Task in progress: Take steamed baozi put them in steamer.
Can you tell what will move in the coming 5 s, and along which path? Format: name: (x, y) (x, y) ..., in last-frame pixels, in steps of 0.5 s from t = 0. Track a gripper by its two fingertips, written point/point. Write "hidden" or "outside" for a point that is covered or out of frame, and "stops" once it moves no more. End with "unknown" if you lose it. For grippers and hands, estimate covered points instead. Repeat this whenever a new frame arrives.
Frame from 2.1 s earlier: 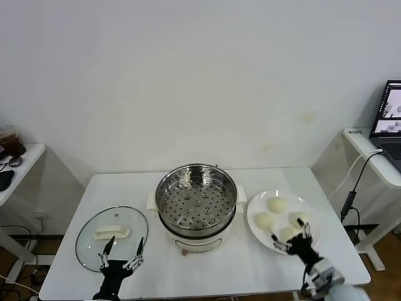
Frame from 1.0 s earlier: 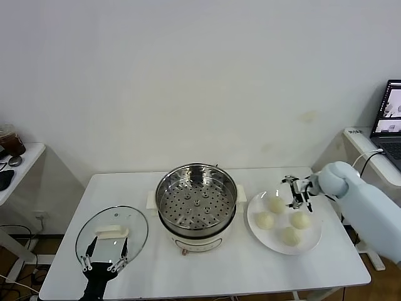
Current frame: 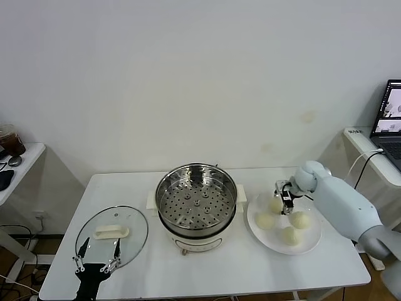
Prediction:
white baozi: (277, 205) (276, 204) (271, 181) (229, 157) (196, 179) (196, 183) stops
robot's left gripper: (88, 237)/(118, 238) (89, 235)/(119, 236) (90, 228)/(120, 230) (85, 225)/(115, 227) (75, 225)/(107, 226) (74, 225)/(106, 225) (73, 224)/(105, 224) (71, 221)/(103, 221) (74, 219)/(106, 220) stops
robot's right gripper: (275, 197)/(280, 215) (276, 200)/(279, 212) (269, 176)/(273, 188) (224, 154)/(232, 167) (190, 177)/(204, 184) (189, 183)/(203, 186) (187, 181)/(204, 185) (187, 166)/(208, 177) (242, 161)/(253, 183) (272, 194)/(278, 216) (268, 209)/(274, 231)

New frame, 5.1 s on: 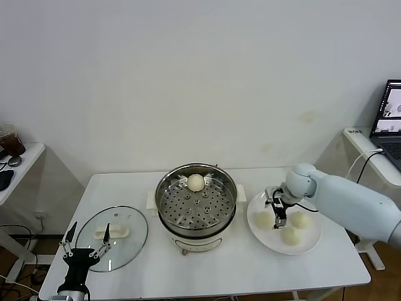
white baozi: (264, 220) (264, 220) (263, 218) (260, 186) (223, 169) (186, 191) (178, 198) stops
robot's left gripper: (75, 221)/(107, 222) (73, 221)/(105, 223) (72, 220)/(104, 221) (77, 215)/(108, 217) (73, 213)/(104, 215) (68, 213)/(100, 214) (68, 213)/(101, 214) (68, 211)/(101, 213) (72, 210)/(104, 212) (75, 213)/(106, 215) (73, 215)/(105, 217)
robot's right gripper: (266, 210)/(273, 231) (262, 213)/(269, 233) (263, 215)/(266, 226) (264, 180)/(267, 191) (220, 166)/(222, 179) (187, 189)/(188, 201) (179, 194)/(179, 206) (178, 184)/(178, 206) (229, 170)/(236, 192) (287, 190)/(298, 212) (293, 216)/(304, 238)

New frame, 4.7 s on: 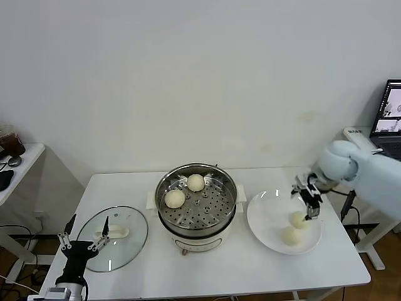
white baozi: (291, 236) (291, 236) (291, 236) (292, 233) (286, 203) (240, 185) (201, 196) (194, 213) stops
robot's left gripper: (74, 213)/(106, 215) (73, 215)/(105, 217) (72, 215)/(104, 217) (72, 215)/(104, 217) (72, 212)/(104, 214) (69, 210)/(101, 212) (61, 211)/(95, 212) (61, 213)/(94, 214) (61, 213)/(94, 214) (63, 209)/(96, 211) (72, 209)/(104, 212)
robot's right gripper: (292, 201)/(303, 223) (292, 222)/(303, 244) (285, 228)/(294, 248) (288, 232)/(293, 245) (284, 205)/(289, 218) (236, 165)/(246, 178) (192, 197)/(207, 203) (186, 215)/(202, 217) (184, 218)/(208, 220) (205, 183)/(228, 196) (276, 177)/(288, 199)

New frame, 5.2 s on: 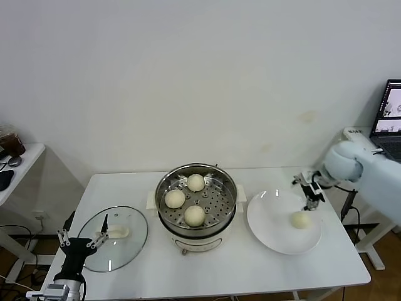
white baozi: (300, 219) (300, 219) (300, 219) (299, 218) (289, 192) (246, 169) (226, 177) (214, 192) (212, 196) stops
robot's right gripper: (292, 189)/(301, 211) (305, 205)/(311, 226) (299, 211)/(305, 231) (298, 214)/(302, 228) (292, 196)/(295, 209) (246, 159)/(249, 175) (214, 178)/(217, 193) (212, 189)/(214, 203) (213, 184)/(215, 205) (216, 169)/(213, 193) (230, 145)/(216, 168)

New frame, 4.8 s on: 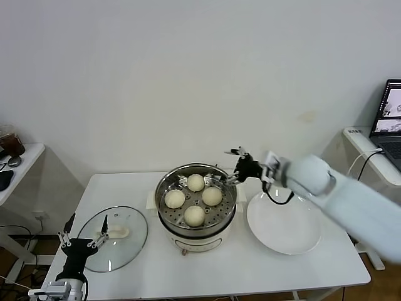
glass lid with white handle: (112, 238) (112, 238) (112, 238) (112, 238) (112, 238) (112, 238) (107, 238) (99, 226) (105, 200) (156, 196) (185, 193)
robot's left gripper: (73, 212)/(104, 214) (70, 216)/(101, 218) (82, 218)/(105, 230) (103, 224)/(109, 240) (104, 213)/(107, 228) (107, 210)/(110, 222) (107, 214)/(108, 217) (92, 207)/(93, 209) (91, 173)/(93, 175) (148, 167)/(149, 170) (178, 164)/(179, 167)
robot's right gripper: (223, 154)/(213, 178) (260, 159)/(239, 176) (319, 212)/(292, 217) (335, 233)/(307, 234) (331, 239)/(303, 240) (329, 243)/(302, 244) (326, 243)/(299, 244) (318, 242)/(291, 244) (304, 241)/(278, 246) (296, 240)/(271, 246) (291, 242)/(266, 248)

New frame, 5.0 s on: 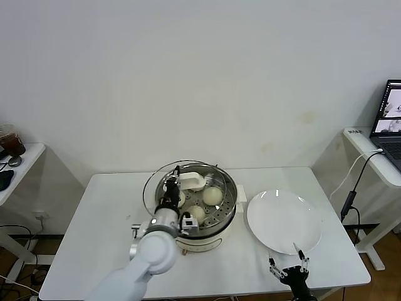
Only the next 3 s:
glass lid with white handle: (185, 193) (195, 194) stops
robot's left gripper: (178, 164)/(179, 167) (190, 166)/(190, 168) (193, 168)/(193, 171) (195, 169)/(195, 173) (187, 173)/(196, 189) (141, 210)/(170, 219) (117, 255)/(146, 256)
robot's right gripper: (291, 242)/(266, 248) (289, 243)/(264, 250) (287, 244)/(263, 251) (286, 244)/(262, 251) (284, 244)/(260, 252) (281, 245)/(256, 253) (272, 251)/(249, 259)

